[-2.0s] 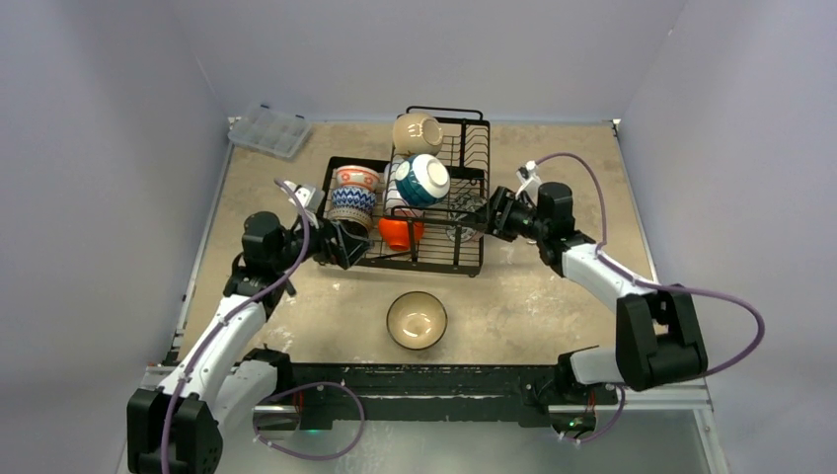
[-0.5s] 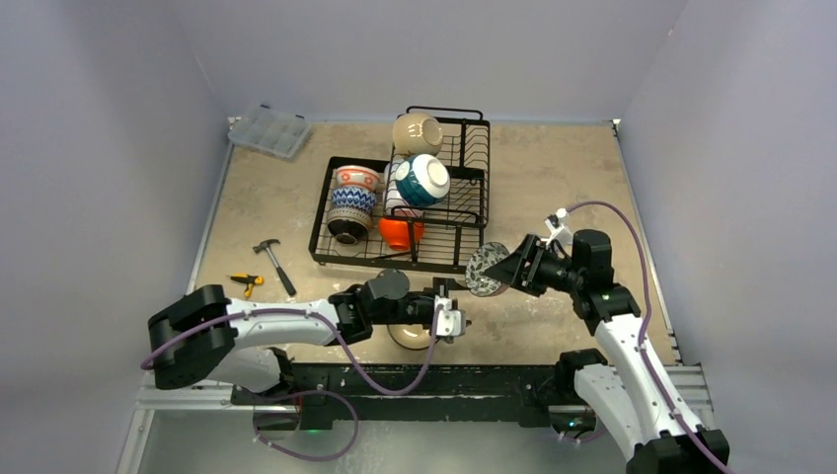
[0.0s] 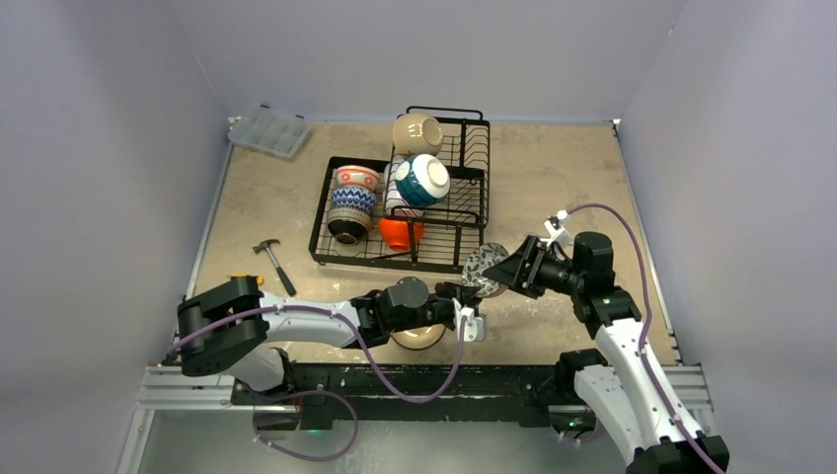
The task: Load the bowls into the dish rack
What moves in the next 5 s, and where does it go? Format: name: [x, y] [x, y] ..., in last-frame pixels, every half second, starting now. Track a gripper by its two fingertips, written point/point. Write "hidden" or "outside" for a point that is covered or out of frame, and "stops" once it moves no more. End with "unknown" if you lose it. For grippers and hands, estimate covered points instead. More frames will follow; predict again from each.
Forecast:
pink bowl with black-and-white patterned interior: [487, 270] [477, 270] [462, 288] [446, 307] [437, 313] [433, 309] [425, 311] [425, 303] [426, 282] [425, 228] [431, 165]
robot's left gripper: [482, 289]/[483, 296] [481, 296]/[481, 299] [454, 302]/[454, 305] [429, 343]/[428, 345] [422, 330]/[421, 333] [418, 330]/[416, 332] [415, 331]/[414, 333] [420, 314]/[413, 327] [375, 231]/[390, 271] [321, 210]/[360, 235] [314, 226]/[355, 247]
robot's right gripper: [484, 272]/[496, 280] [483, 268]/[501, 272] [487, 280]/[502, 249] [490, 312]/[493, 261] [478, 306]/[471, 257] [449, 338]/[433, 296] [432, 338]/[425, 323] [431, 335]/[428, 329] [422, 310]/[421, 303] [391, 265]/[391, 257] [415, 179]/[418, 174]

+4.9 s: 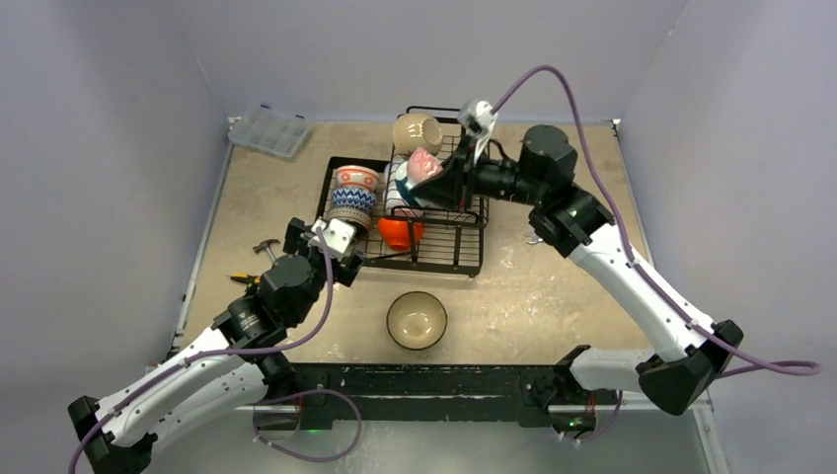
pink bowl with black-and-white patterned interior: [425, 173] [453, 159] [471, 167] [473, 174] [471, 181] [470, 188] stops
robot's left gripper: [315, 224]/[355, 245] [317, 229]/[357, 251] [321, 231]/[359, 254] [321, 231]/[359, 254] [321, 232]/[359, 255] [321, 232]/[359, 255] [321, 232]/[359, 255] [322, 234]/[362, 255] [338, 262]/[375, 270] [378, 321]/[402, 322] [397, 325]/[400, 325]
robot's right gripper: [410, 189]/[412, 184] [451, 152]/[454, 151] [460, 157]/[462, 157] [461, 157]/[462, 158] [456, 164]/[458, 165] [455, 166]/[469, 174] [468, 160]/[492, 170] [482, 163]/[513, 172] [487, 165]/[521, 166] [486, 181]/[520, 161] [474, 204]/[500, 169]

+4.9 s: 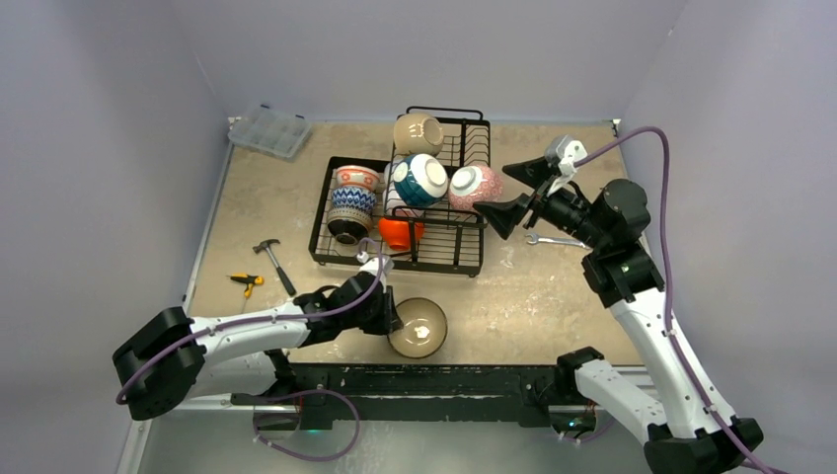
brown flower bowl with beige interior: [417, 327] [402, 317] [380, 280] [366, 280] [379, 294] [391, 308] [394, 308] [397, 310] [399, 308] [390, 290] [366, 248]
robot's left gripper: [398, 324]/[402, 324] [386, 313]/[389, 314] [350, 265]/[353, 265] [339, 266]/[343, 267] [356, 287]/[359, 288] [374, 298]/[377, 299] [371, 298]/[374, 300] [353, 282]/[389, 295] [319, 251]/[364, 259] [296, 224]/[341, 226] [276, 233]/[314, 224]
robot's right gripper: [475, 201]/[503, 167] [468, 214]/[487, 172] [418, 244]/[424, 192] [377, 316]/[363, 266] [398, 357]/[383, 324] [396, 347]/[388, 325] [391, 341]/[389, 336] [403, 348]/[401, 344] [395, 340]/[394, 335] [388, 335]/[388, 330] [358, 281]/[359, 276]

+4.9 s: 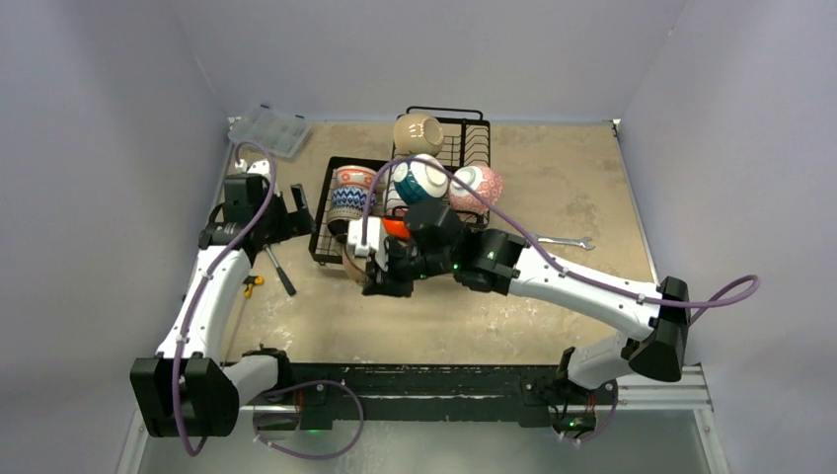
brown flower bowl with beige interior: [368, 259] [352, 170] [428, 93] [459, 102] [467, 120] [469, 126] [470, 129] [469, 128] [475, 132] [478, 140] [480, 144]
robot's left gripper: [275, 231]/[314, 222] [288, 242]/[323, 235] stops
robot's right gripper: [361, 290]/[362, 285] [339, 193]/[341, 190] [414, 88]/[415, 88] [466, 74]/[466, 75] [462, 106]/[462, 107] [472, 108]/[471, 112] [480, 109]/[482, 117] [475, 110]/[475, 111] [481, 116]/[482, 118] [486, 125]/[486, 127] [490, 139]/[493, 151]

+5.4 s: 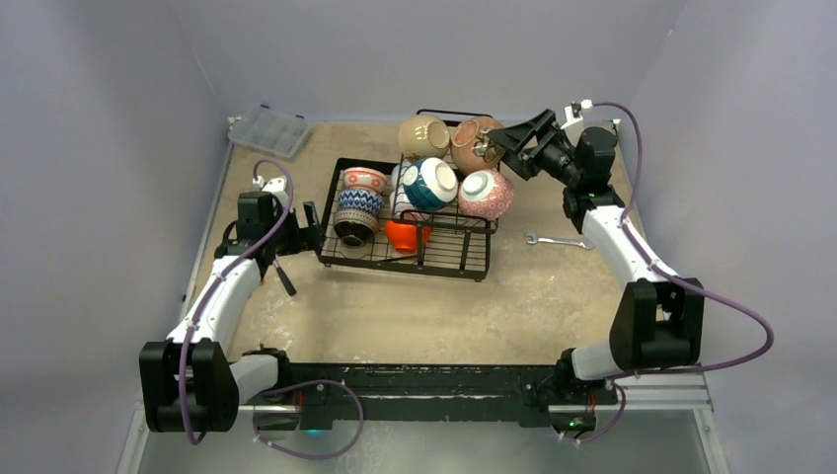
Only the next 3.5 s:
robot's left gripper: [289, 242]/[324, 237] [289, 241]/[324, 236] [288, 235]/[324, 230] [287, 216]/[323, 212] [270, 219]/[304, 207] [240, 251]/[275, 231] [258, 249]/[295, 238] [267, 220]/[304, 214]
robot's right gripper: [489, 134]/[497, 152] [492, 130]/[506, 149] [516, 128]/[542, 141] [534, 187]/[565, 204] [540, 216]/[574, 228] [553, 218]/[590, 227] [539, 238]/[575, 243] [544, 203]/[582, 210]

